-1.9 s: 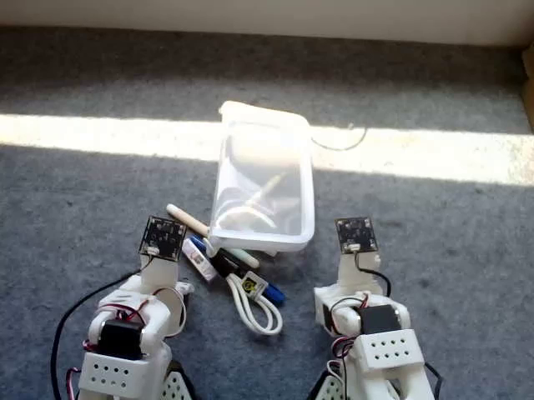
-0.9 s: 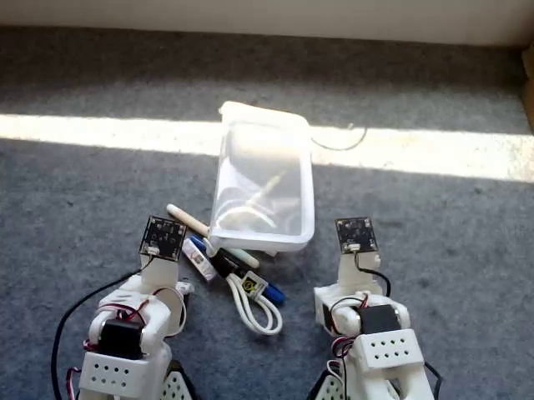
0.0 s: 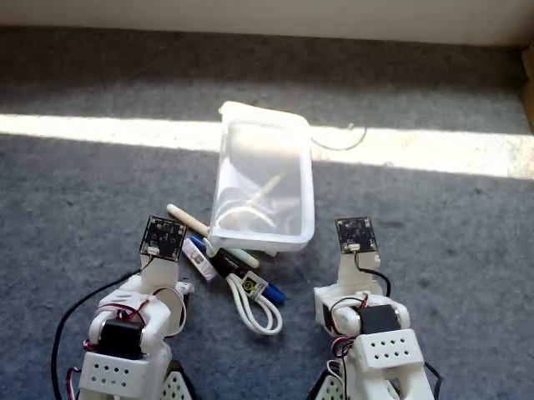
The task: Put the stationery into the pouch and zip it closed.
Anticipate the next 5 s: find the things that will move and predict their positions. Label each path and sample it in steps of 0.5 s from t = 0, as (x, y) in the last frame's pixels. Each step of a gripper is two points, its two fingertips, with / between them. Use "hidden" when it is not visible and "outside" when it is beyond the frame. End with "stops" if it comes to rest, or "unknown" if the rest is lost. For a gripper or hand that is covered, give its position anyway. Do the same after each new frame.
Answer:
left gripper: (167, 285)/(173, 286) (170, 286)/(176, 287) (170, 286)/(176, 287) (167, 284)/(173, 285) (150, 277)/(156, 277) (139, 272)/(145, 272) (118, 270)/(124, 268) stops
right gripper: (333, 291)/(339, 289) (330, 291)/(336, 290) (330, 287)/(336, 285) (330, 268)/(336, 267) (327, 242)/(332, 240) (328, 222)/(333, 220) (305, 201)/(310, 199) (258, 219)/(273, 206) (237, 235)/(256, 218) (216, 251)/(239, 231) (218, 265)/(241, 244)

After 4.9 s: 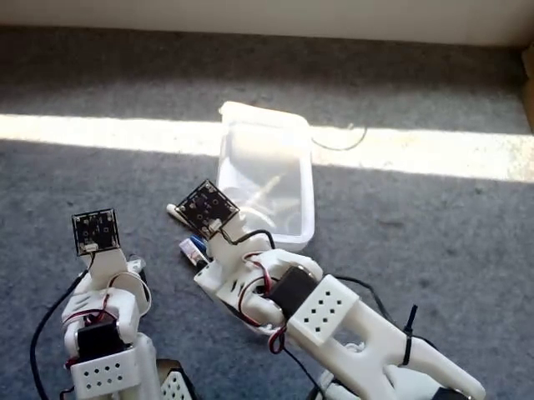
right gripper: (216, 263)/(239, 242) (224, 273)/(245, 251) (224, 274)/(246, 252) (226, 274)/(247, 253) (227, 273)/(248, 253) (226, 271)/(247, 252) (227, 268)/(247, 251) (235, 269)/(248, 257) (237, 268)/(246, 259) (235, 264)/(242, 257) (232, 262)/(239, 256)

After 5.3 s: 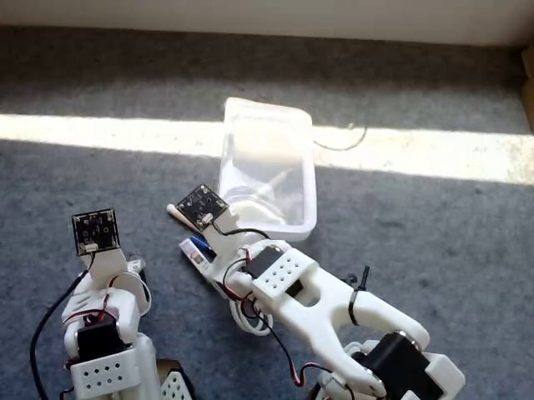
translucent mesh zipper pouch: (266, 171) (266, 168) (265, 170) (267, 173) (269, 177) (271, 180) (275, 184) (276, 176) (273, 173) (276, 179) (275, 197)
left gripper: (118, 272)/(124, 270) (118, 272)/(124, 270) (118, 272)/(124, 270) (118, 272)/(124, 270) (118, 272)/(124, 270) (118, 271)/(124, 270) (119, 258)/(130, 255) (120, 206)/(152, 197) (118, 173)/(158, 163) (134, 206)/(199, 200) (145, 202)/(209, 202)
right gripper: (231, 262)/(238, 256) (230, 260)/(237, 253) (225, 266)/(232, 259) (229, 263)/(235, 257) (232, 261)/(239, 254) (234, 258)/(241, 251) (234, 247)/(240, 240) (233, 225)/(240, 218) (232, 222)/(239, 215) (238, 232)/(244, 225) (254, 257)/(259, 248)

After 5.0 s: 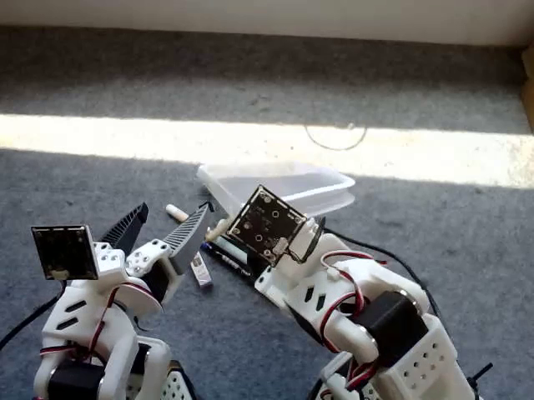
translucent mesh zipper pouch: (275, 197) (278, 190) (273, 136) (255, 95) (237, 153) (235, 185) (224, 162) (284, 216) (282, 211) (280, 206) (280, 205)
left gripper: (145, 202)/(209, 202) (146, 208)/(210, 208) (139, 210)/(203, 207) (143, 213)/(205, 208) (149, 199)/(209, 195) (152, 196)/(210, 194) (152, 196)/(210, 194) (144, 209)/(205, 208) (154, 217)/(222, 225) (163, 226)/(239, 242) (170, 223)/(243, 242)
right gripper: (254, 257)/(259, 248) (259, 238)/(265, 230) (238, 117)/(245, 110) (219, 83)/(227, 77) (200, 133)/(207, 126) (194, 200)/(200, 193) (234, 279)/(239, 271) (254, 269)/(259, 261) (251, 260)/(257, 252) (248, 250)/(255, 242) (248, 255)/(255, 248)

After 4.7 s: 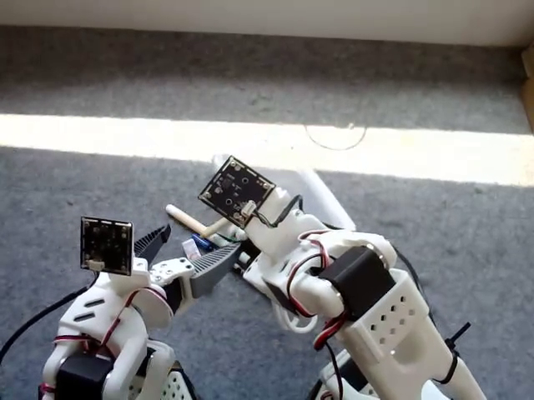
translucent mesh zipper pouch: (282, 207) (279, 204) (278, 205) (280, 208) (284, 212) (283, 208) (282, 200) (280, 195) (282, 194) (278, 193) (269, 194)
left gripper: (169, 224)/(242, 243) (170, 223)/(244, 242) (175, 224)/(245, 251) (177, 226)/(245, 259) (176, 229)/(242, 262) (168, 224)/(239, 248) (158, 223)/(231, 239) (153, 223)/(228, 233) (159, 216)/(231, 227) (166, 210)/(222, 219) (171, 207)/(206, 212)
right gripper: (247, 251)/(254, 243) (249, 258)/(255, 251) (251, 273)/(256, 265) (251, 282)/(256, 273) (249, 280)/(255, 272) (246, 266)/(252, 258) (244, 250)/(250, 243) (239, 242)/(246, 236) (236, 244)/(243, 237) (237, 245)/(244, 239) (238, 249)/(245, 242)

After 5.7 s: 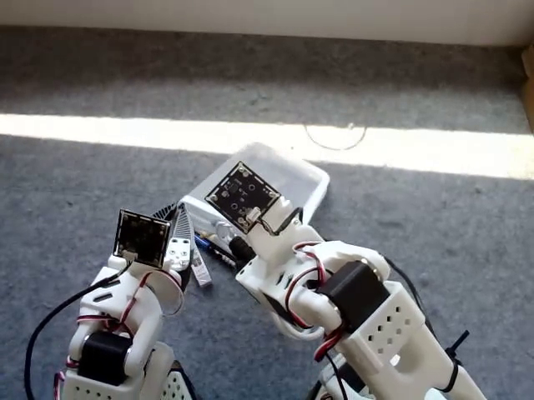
translucent mesh zipper pouch: (256, 194) (254, 191) (258, 197) (255, 191) (251, 187) (244, 186) (240, 185) (244, 186) (248, 187) (251, 188) (254, 189)
left gripper: (178, 203)/(184, 202) (179, 203)/(184, 202) (177, 202)/(183, 202) (178, 202)/(184, 202) (178, 202)/(184, 202) (173, 201)/(179, 201) (168, 201)/(177, 201) (164, 202)/(185, 207) (166, 204)/(190, 210) (177, 207)/(191, 211) (184, 209)/(191, 212)
right gripper: (240, 254)/(247, 248) (259, 247)/(265, 240) (274, 254)/(279, 247) (287, 244)/(293, 236) (300, 234)/(307, 228) (316, 230)/(323, 225) (325, 228)/(333, 223) (311, 232)/(318, 227) (301, 236)/(308, 229) (297, 237)/(305, 230) (295, 238)/(304, 231)

